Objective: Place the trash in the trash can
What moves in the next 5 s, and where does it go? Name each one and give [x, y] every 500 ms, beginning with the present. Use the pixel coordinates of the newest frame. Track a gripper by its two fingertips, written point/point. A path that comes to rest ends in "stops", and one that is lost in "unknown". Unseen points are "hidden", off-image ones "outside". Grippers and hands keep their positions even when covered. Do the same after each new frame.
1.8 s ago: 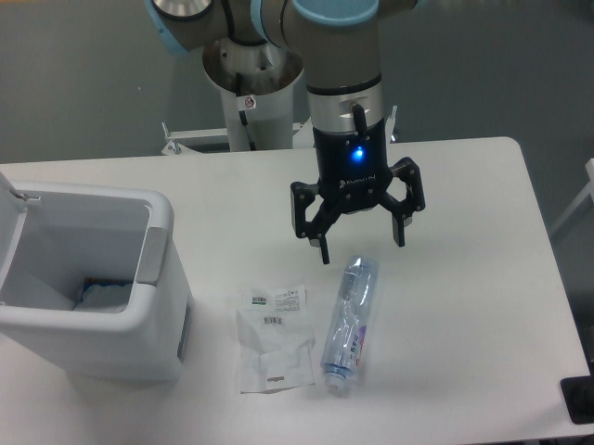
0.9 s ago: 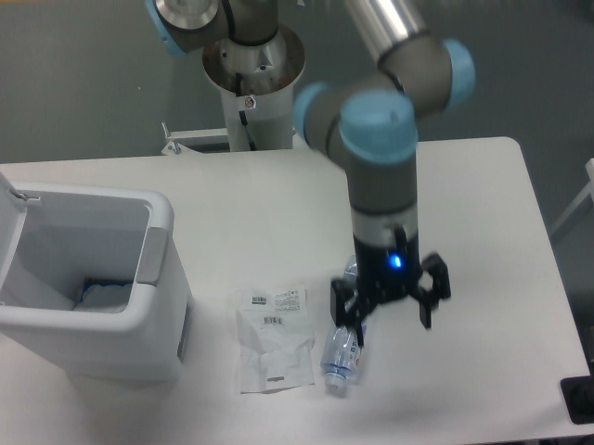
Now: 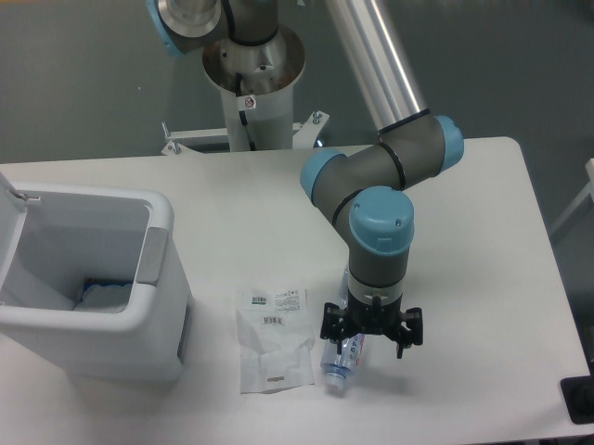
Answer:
clear plastic bottle: [350, 322] [350, 322] [350, 322] [349, 322] [347, 322] [347, 322] [347, 322] [357, 317] [372, 298] [315, 262] [166, 244]
gripper: [397, 352]/[342, 348] [376, 357]/[324, 350] [367, 359]/[316, 351] [364, 362]/[316, 353] [359, 363]/[321, 356] [358, 363]/[321, 356] [357, 363]/[323, 357] [362, 365]/[328, 359] [421, 329]/[375, 333] [386, 272]/[329, 289] [203, 264]/[135, 269]

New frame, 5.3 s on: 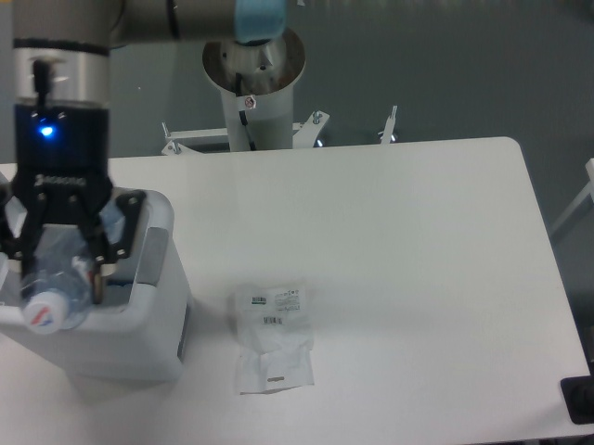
clear plastic bottle: [74, 259] [74, 275] [104, 299] stops
gripper: [96, 299]/[29, 296] [78, 311]/[0, 305] [129, 293]/[39, 290] [354, 283]/[288, 303] [360, 300]/[302, 312] [328, 306]/[277, 325] [300, 311]/[254, 333] [293, 319]/[249, 341] [294, 322]/[250, 344] stops

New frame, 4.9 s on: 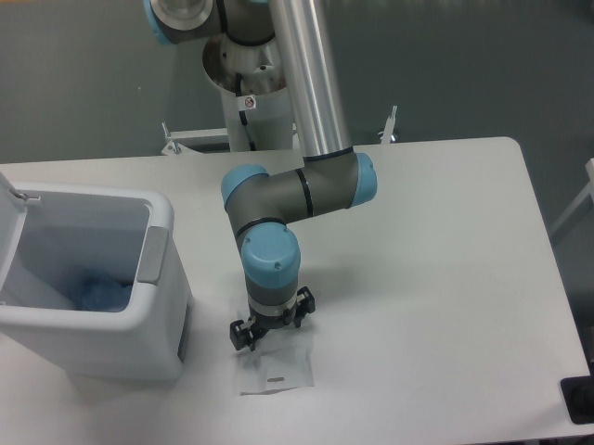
white plastic wrapper: [274, 339] [273, 341] [275, 341] [288, 340] [337, 338] [275, 265] [147, 238] [91, 242] [81, 257] [82, 260] [78, 269]
gripper: [295, 324]/[253, 346] [293, 326]/[255, 345] [284, 332]/[265, 342] [274, 331]/[272, 333] [322, 332]/[322, 332] [300, 269]/[300, 269] [124, 234]/[123, 234] [76, 238]/[75, 238] [70, 254]/[69, 254] [68, 257]/[67, 256] [76, 259]/[72, 258]

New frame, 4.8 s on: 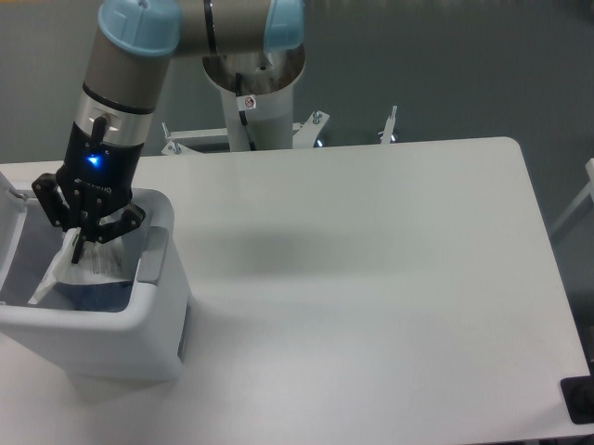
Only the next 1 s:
white plastic wrapper: [82, 259] [70, 290] [88, 295]
gripper: [76, 259]/[73, 258] [113, 262]/[47, 240] [125, 250]/[53, 229]

